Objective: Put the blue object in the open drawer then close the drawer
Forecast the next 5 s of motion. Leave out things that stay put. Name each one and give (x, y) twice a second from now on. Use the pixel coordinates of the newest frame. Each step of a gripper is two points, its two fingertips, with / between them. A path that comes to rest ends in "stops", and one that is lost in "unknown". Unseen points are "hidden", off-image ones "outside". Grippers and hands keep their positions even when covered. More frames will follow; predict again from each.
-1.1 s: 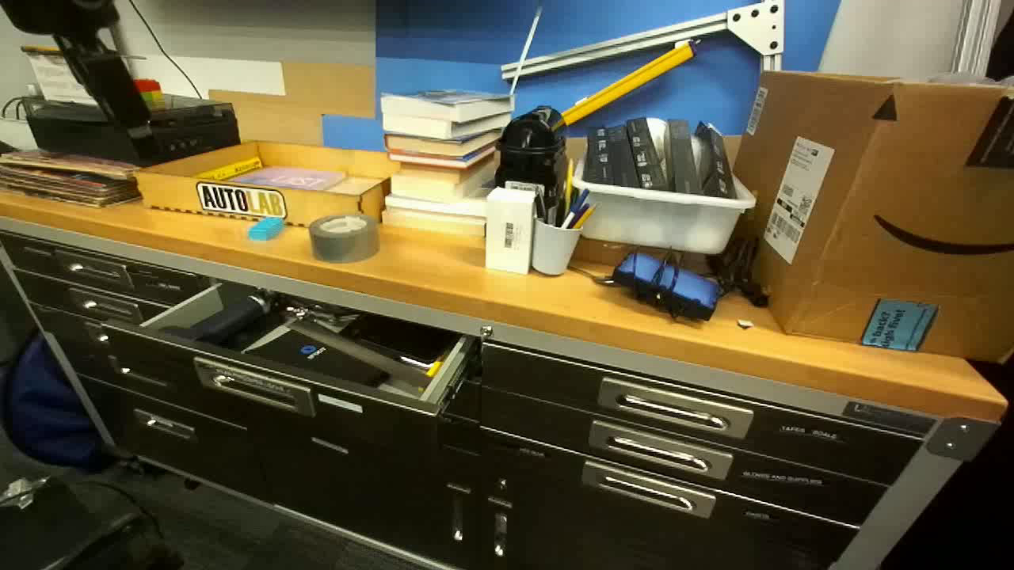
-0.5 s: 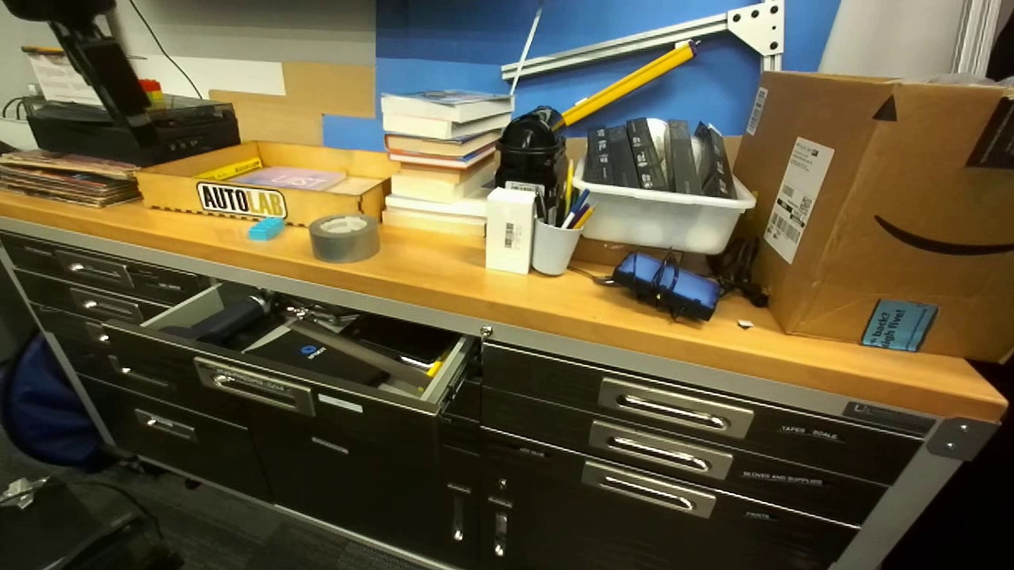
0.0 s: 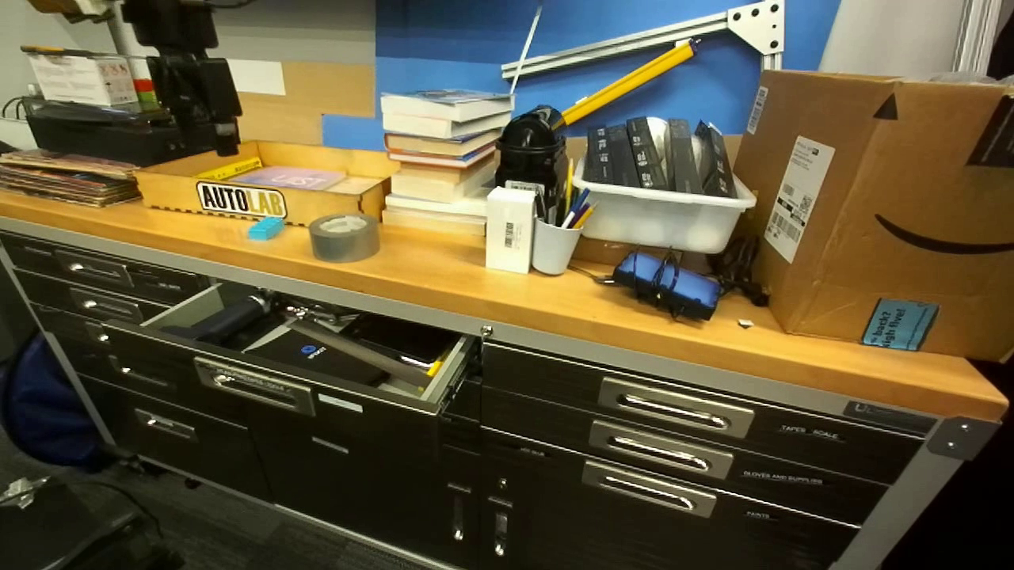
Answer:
blue toy brick: (266, 230) (266, 230) (266, 230) (266, 230) (268, 230) (266, 234) (264, 259) (296, 316) (318, 348) stops
gripper: (231, 155)/(198, 147) (270, 196)/(226, 185) (274, 215)/(231, 208) (287, 223)/(248, 219) (290, 232)/(266, 230) (281, 236)/(267, 234) (271, 261)/(260, 256) (302, 322)/(297, 312) (292, 344)/(287, 316) (235, 401)/(224, 369) (242, 429)/(234, 393)

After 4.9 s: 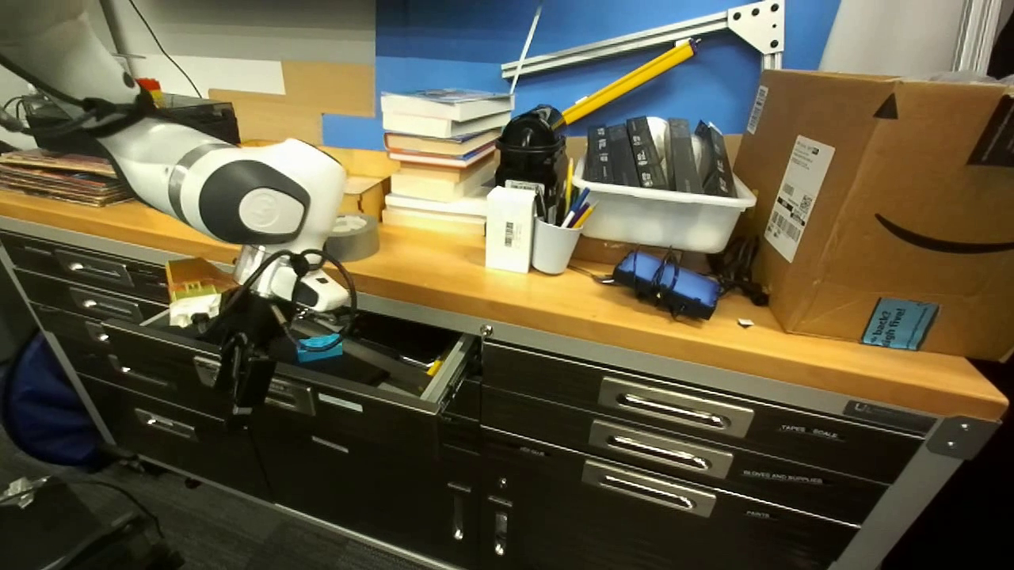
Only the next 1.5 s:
black drawer with metal handle: (295, 361) (311, 350) (327, 339) (342, 329)
gripper: (234, 429)/(222, 394) (283, 403)/(284, 367) (330, 379)/(341, 344) (330, 368)/(346, 331)

